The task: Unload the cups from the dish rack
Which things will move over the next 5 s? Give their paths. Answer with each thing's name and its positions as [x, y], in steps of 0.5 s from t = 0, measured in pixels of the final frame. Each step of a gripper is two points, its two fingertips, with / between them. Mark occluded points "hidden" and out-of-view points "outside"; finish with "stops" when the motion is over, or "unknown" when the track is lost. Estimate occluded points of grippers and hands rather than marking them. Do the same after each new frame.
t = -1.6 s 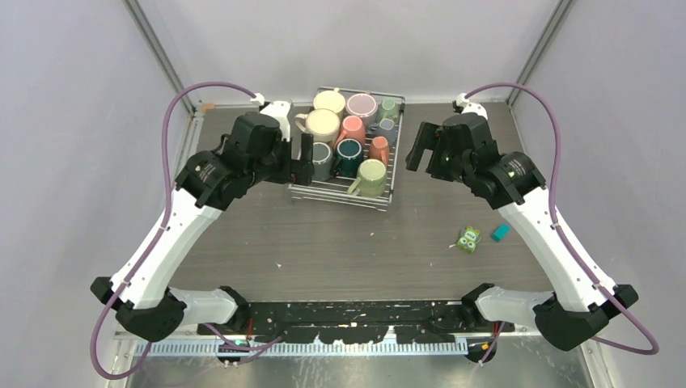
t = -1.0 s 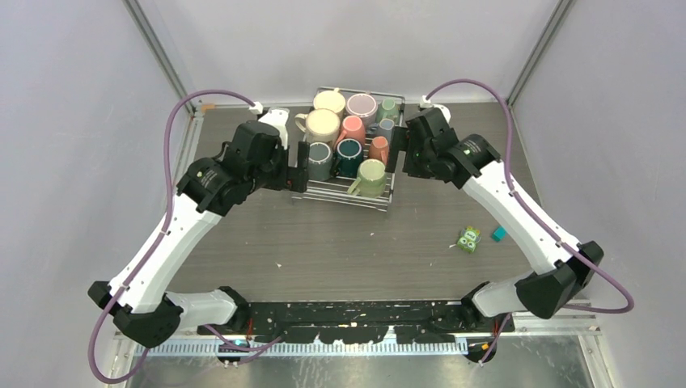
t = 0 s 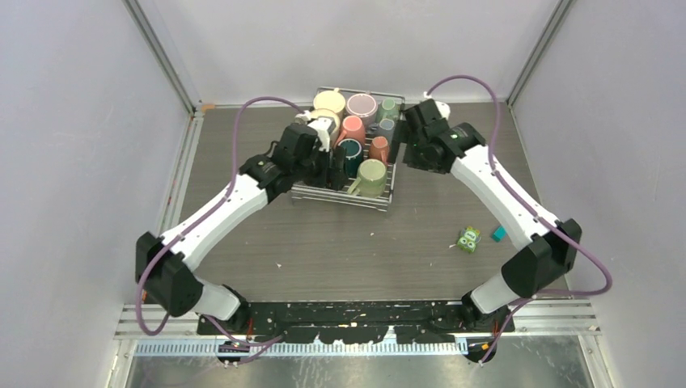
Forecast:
light green mug: [370, 178] [370, 178] [370, 177] [370, 173] [373, 163] [372, 144] [372, 126] [377, 117] [378, 119] [380, 124] [413, 129]
robot's left gripper: [322, 174]/[347, 180] [345, 178]/[357, 184] [353, 186]/[361, 191] [357, 187]/[359, 189] [359, 177]/[362, 180] [367, 168]/[370, 169] [368, 148]/[370, 147] [377, 138]/[378, 137] [379, 140]/[380, 139] [373, 149]/[380, 139] [341, 166]/[359, 165]
robot's right gripper: [393, 159]/[427, 166] [410, 162]/[443, 172] [408, 164]/[441, 174] [409, 164]/[442, 174] [402, 158]/[434, 170] [392, 145]/[417, 159] [385, 129]/[401, 141] [379, 109]/[382, 119] [381, 108]/[381, 110] [381, 113]/[381, 115] [412, 102]/[414, 104]

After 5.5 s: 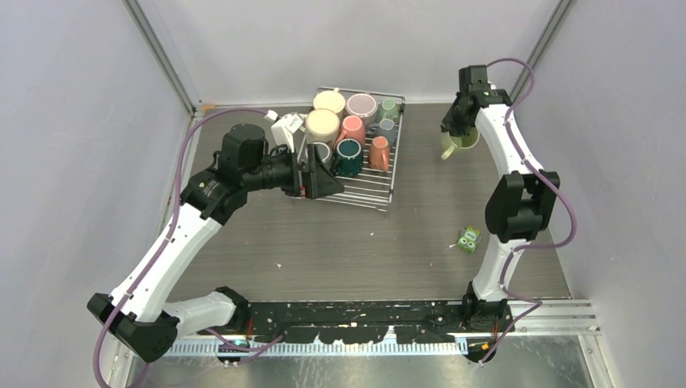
robot's left gripper: [320, 183]/[343, 186] [317, 184]/[339, 189] [318, 186]/[341, 189] [322, 189]/[346, 192] [337, 186]/[367, 190] [363, 171]/[391, 171] [370, 165]/[393, 166] [373, 165]/[388, 166] [369, 172]/[377, 173] [372, 165]/[380, 167] [376, 164]/[380, 165]
robot's right gripper: [444, 131]/[447, 133] [441, 133]/[443, 135] [438, 140]/[446, 143] [433, 127]/[458, 140] [443, 115]/[472, 132] [450, 135]/[477, 156] [455, 136]/[482, 158] [454, 138]/[481, 160] [451, 142]/[478, 164] stops

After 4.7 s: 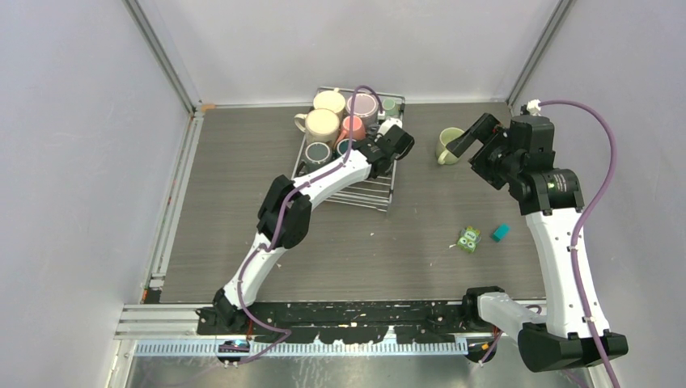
small salmon mug: hidden hidden hidden [390, 129] [388, 122] [386, 115] [386, 115] [393, 126] [441, 137] [490, 148] [493, 149]
robot's left gripper: [373, 165]/[379, 167] [377, 164]/[381, 165] [375, 165]/[378, 166] [380, 146]/[385, 147] [385, 139]/[389, 138] [385, 133]/[388, 131] [389, 131]/[391, 128] [379, 150]/[392, 134] [346, 169]/[369, 162] [331, 181]/[356, 182] [326, 186]/[352, 190]
robot's right gripper: [450, 145]/[476, 167] [448, 146]/[474, 168] [433, 144]/[456, 165] [416, 130]/[431, 152] [409, 109]/[413, 129] [396, 108]/[394, 119] [392, 108]/[391, 111] [391, 117]/[391, 119] [426, 112]/[427, 114] [479, 140]/[481, 142] [485, 143]/[487, 145]

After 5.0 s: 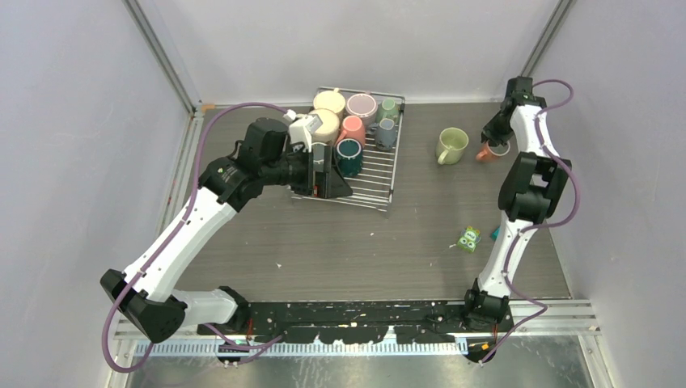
robot's left gripper: [326, 187]/[352, 191] [328, 187]/[353, 191] [329, 186]/[355, 190] [326, 185]/[353, 190] [324, 171]/[353, 177] [319, 167]/[349, 175] [333, 162]/[359, 174] [335, 159]/[360, 172] [343, 165]/[366, 176] [340, 171]/[357, 178] [339, 175]/[350, 179]
robot's right gripper: [484, 143]/[486, 145] [482, 142]/[483, 143] [477, 130]/[487, 139] [475, 124]/[500, 142] [464, 125]/[492, 146] [441, 142]/[471, 161] [436, 150]/[465, 168] [435, 150]/[464, 168] [433, 155]/[461, 173] stops

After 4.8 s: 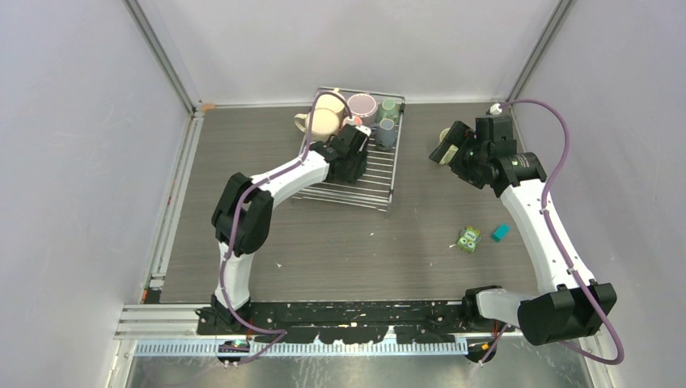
dark teal mug: hidden hidden [357, 154] [362, 149] [375, 133] [385, 119] [393, 113] [402, 113] [412, 120] [421, 127] [422, 132]
robot's left gripper: [340, 173]/[352, 178] [342, 176]/[346, 177] [344, 175]/[347, 177] [351, 167]/[354, 169] [367, 153]/[371, 154] [378, 146]/[382, 147] [389, 141]/[393, 140] [400, 142]/[402, 141] [383, 154]/[402, 148] [352, 164]/[376, 165] [331, 173]/[356, 180]
robot's right gripper: [432, 156]/[460, 174] [432, 157]/[460, 175] [430, 159]/[458, 176] [419, 155]/[443, 173] [402, 132]/[417, 149] [405, 105]/[403, 119] [400, 103]/[393, 112] [400, 106]/[398, 107] [394, 114]/[393, 115] [414, 116]/[417, 118] [413, 136]/[416, 137]

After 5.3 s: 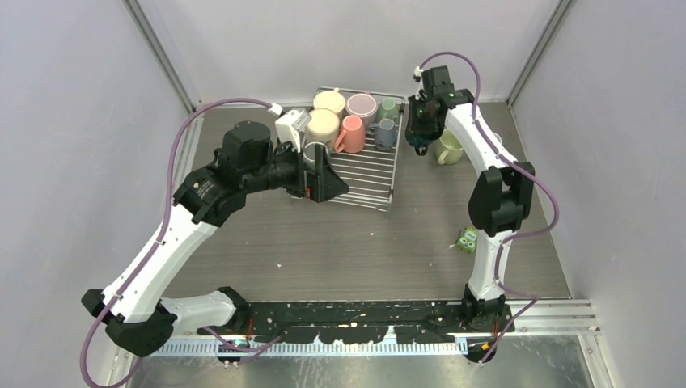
dark teal mug: [420, 134] [420, 144] [421, 151] stops
robot's left gripper: [322, 178]/[348, 186] [319, 178]/[346, 187] [320, 178]/[347, 187] [320, 178]/[348, 187] [320, 178]/[348, 187] [317, 173]/[346, 181] [297, 156]/[331, 162] [289, 159]/[318, 161] [293, 156]/[320, 159] [302, 167]/[327, 168] [311, 174]/[337, 176]
robot's right gripper: [407, 133]/[411, 133] [404, 143]/[407, 143] [407, 150]/[410, 150] [408, 154]/[412, 154] [405, 144]/[416, 143] [406, 135]/[437, 136] [407, 129]/[438, 140] [405, 132]/[433, 144] [404, 137]/[432, 149] stops

